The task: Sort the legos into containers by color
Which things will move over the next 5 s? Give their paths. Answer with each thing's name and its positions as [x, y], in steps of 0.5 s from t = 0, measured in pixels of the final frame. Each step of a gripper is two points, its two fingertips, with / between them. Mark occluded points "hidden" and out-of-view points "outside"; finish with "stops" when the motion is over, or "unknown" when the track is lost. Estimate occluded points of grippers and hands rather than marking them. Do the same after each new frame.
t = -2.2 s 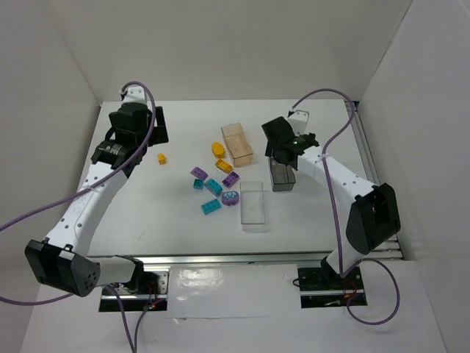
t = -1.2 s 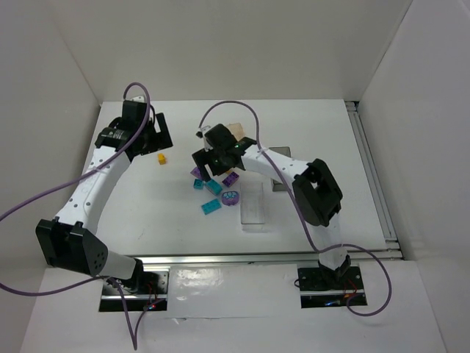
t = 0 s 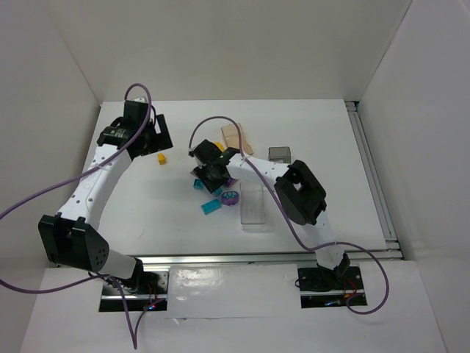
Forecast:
teal rounded brick: [214, 189] [227, 153] [238, 128] [235, 133] [233, 136] [233, 136] [233, 136] hidden hidden [233, 136] [233, 136]
small teal square brick: [198, 184] [198, 184] [198, 184] [198, 184] [198, 184] hidden hidden hidden hidden [239, 150] [239, 150]
robot's left gripper: [143, 151]/[168, 144] [134, 150]/[160, 144] [127, 149]/[154, 142] [127, 150]/[153, 143] [125, 151]/[150, 140] [124, 151]/[149, 140] [126, 149]/[151, 139] [132, 149]/[157, 140] stops
robot's right gripper: [210, 191]/[217, 186] [228, 142]/[237, 140] [233, 127]/[241, 126] [226, 134]/[241, 131] [184, 186]/[204, 178] [191, 185]/[206, 182] [199, 186]/[207, 184] [225, 140]/[233, 140] [218, 152]/[238, 151] [196, 212]/[217, 201] [203, 218]/[224, 207]

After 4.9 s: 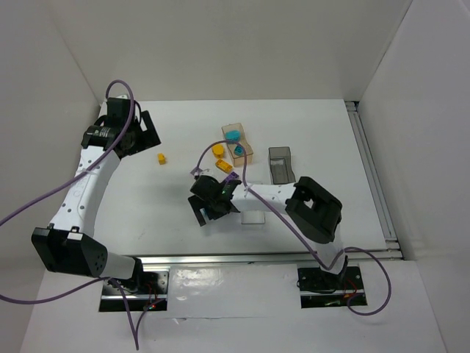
long teal brick: [211, 207] [211, 207] hidden hidden [236, 141] hidden [237, 148] [237, 148] [237, 148] hidden [237, 148]
robot's right gripper: [203, 220]/[224, 209] [205, 210]/[224, 201] [203, 194]/[219, 186] [227, 126]/[243, 126] [226, 135]/[247, 134] [213, 165]/[233, 160] [215, 180]/[237, 173] [220, 181]/[239, 174] [222, 179]/[237, 174] [228, 144]/[245, 141] [276, 145]/[293, 146]

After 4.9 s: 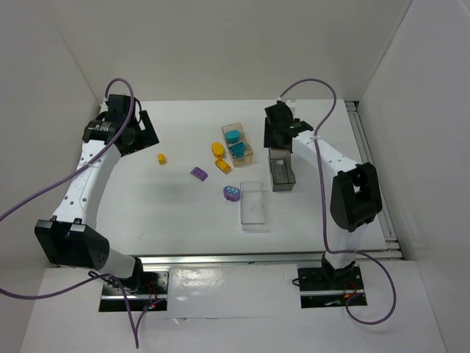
purple flat brick: [199, 174] [199, 174] [199, 174] hidden [201, 174] hidden [281, 169] hidden hidden hidden hidden
purple rounded piece with flower print: [231, 193] [231, 193] [231, 193] [231, 193] [231, 193] [231, 193] [231, 193] [231, 193] [232, 194] [233, 195] [235, 180]
robot's left gripper: [127, 152]/[153, 142] [129, 152]/[154, 142] [127, 152]/[152, 142] [121, 151]/[146, 139] [121, 151]/[146, 139] [129, 151]/[154, 141] [144, 157]/[168, 150] [141, 157]/[166, 149] stops
robot's right gripper: [271, 143]/[288, 144] [272, 150]/[295, 152] [212, 172]/[233, 163] [192, 182]/[210, 171] [196, 172]/[203, 168] [256, 140]/[265, 141] [269, 155]/[290, 158] [221, 174]/[240, 166] [218, 197]/[233, 185] [223, 198]/[235, 187] [224, 191]/[233, 183]

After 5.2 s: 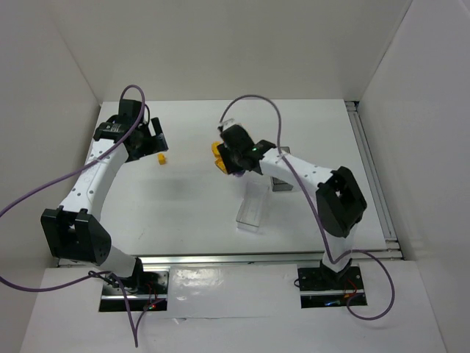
purple rounded piece with flower print: [237, 170] [267, 158] hidden [281, 159] hidden hidden [281, 159] stops
long orange brick: [222, 166] [222, 166] [222, 166] [222, 166] [223, 166] [226, 169] [228, 171] hidden [252, 200] stops
small orange brick: [162, 158] [162, 158] [162, 158] [162, 158] [162, 158] [162, 158] [162, 158] [162, 158] [162, 158] [162, 158] [197, 167]
robot's left gripper: [139, 157]/[163, 149] [145, 157]/[169, 150] [152, 162]/[176, 155] [144, 157]/[168, 148] [143, 158]/[167, 149] [143, 158]/[167, 149] [145, 159]/[168, 150] [156, 166]/[177, 158] [155, 163]/[173, 155] [160, 160]/[163, 159] [190, 164]/[194, 164]
robot's right gripper: [230, 167]/[241, 162] [272, 149]/[284, 151] [256, 151]/[270, 150] [203, 163]/[220, 155] [211, 164]/[227, 158] [219, 168]/[227, 165] [236, 168]/[245, 165] [253, 190]/[262, 189] [243, 193]/[265, 189] [245, 180]/[267, 177] [260, 166]/[283, 168]

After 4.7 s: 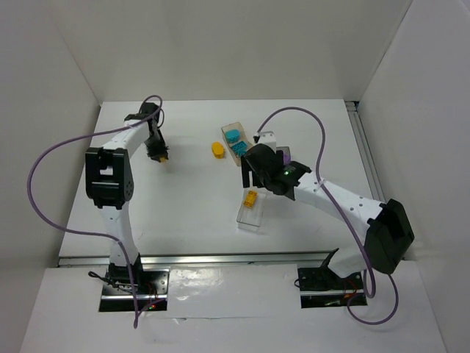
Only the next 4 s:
small orange brick: [162, 158] [227, 175] [247, 200] [255, 210] [255, 210] [255, 210] [255, 210] [253, 211] [251, 209]
orange oval brick: [218, 149] hidden hidden [218, 149] [218, 151] [213, 155] [239, 186] [249, 214] [249, 216]
robot's left gripper: [161, 160]/[164, 159] [224, 179]/[227, 180] [247, 191]/[266, 197] [202, 158]/[222, 153] [206, 159]/[223, 153] [211, 154]/[220, 151] [232, 177]/[242, 179] [241, 205]/[262, 214] [205, 155]/[230, 156]
robot's right gripper: [248, 178]/[270, 175] [284, 158]/[305, 166] [301, 154]/[321, 166] [298, 156]/[318, 167] [291, 159]/[310, 169] [287, 160]/[307, 170] [287, 162]/[307, 171] [293, 159]/[313, 169] [304, 163]/[327, 177]

